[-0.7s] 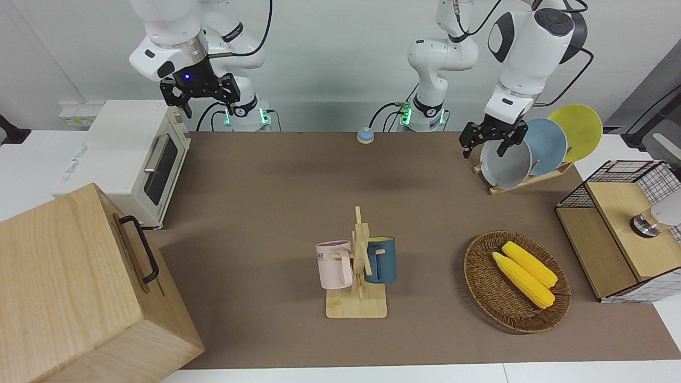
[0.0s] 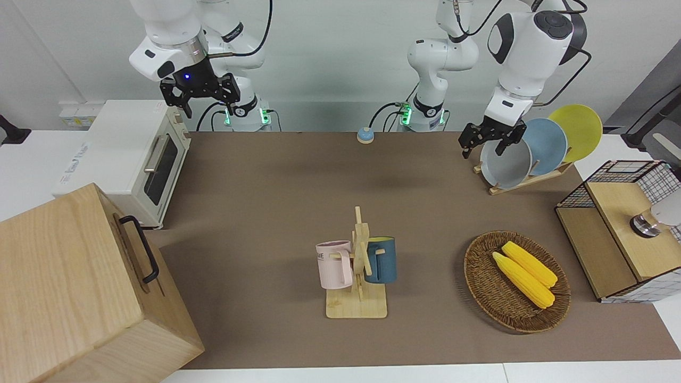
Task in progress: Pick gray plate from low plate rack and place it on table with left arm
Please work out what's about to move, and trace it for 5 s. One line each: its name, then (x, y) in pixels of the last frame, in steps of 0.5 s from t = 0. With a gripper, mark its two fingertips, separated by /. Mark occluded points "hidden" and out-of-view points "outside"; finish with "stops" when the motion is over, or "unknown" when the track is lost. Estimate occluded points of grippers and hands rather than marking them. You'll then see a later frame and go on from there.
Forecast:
gray plate: (505, 162) (505, 162) (505, 162) (505, 162) (498, 159) (491, 156) (476, 156) (442, 162) (424, 172) (423, 175) (422, 178)
right gripper: (465, 157)/(498, 154) (479, 154)/(502, 151) (493, 150)/(506, 148) (505, 147)/(509, 144) (503, 144)/(506, 141) (500, 141)/(503, 138) (489, 141)/(491, 138) (458, 149)/(459, 145) (439, 161)/(439, 157) stops

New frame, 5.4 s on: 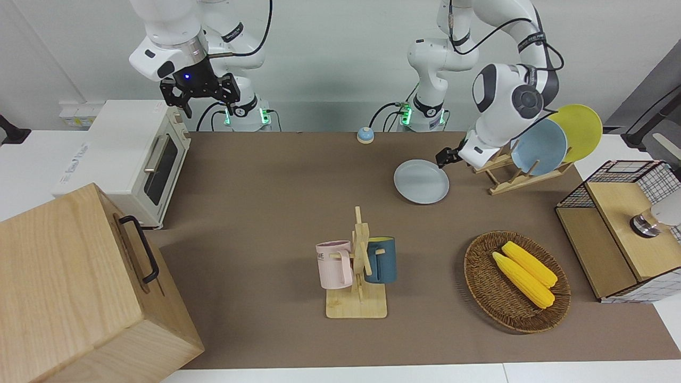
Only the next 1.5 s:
right gripper: (439, 167)/(437, 163) (460, 163)/(491, 159) (474, 158)/(507, 154) (476, 156)/(510, 152)

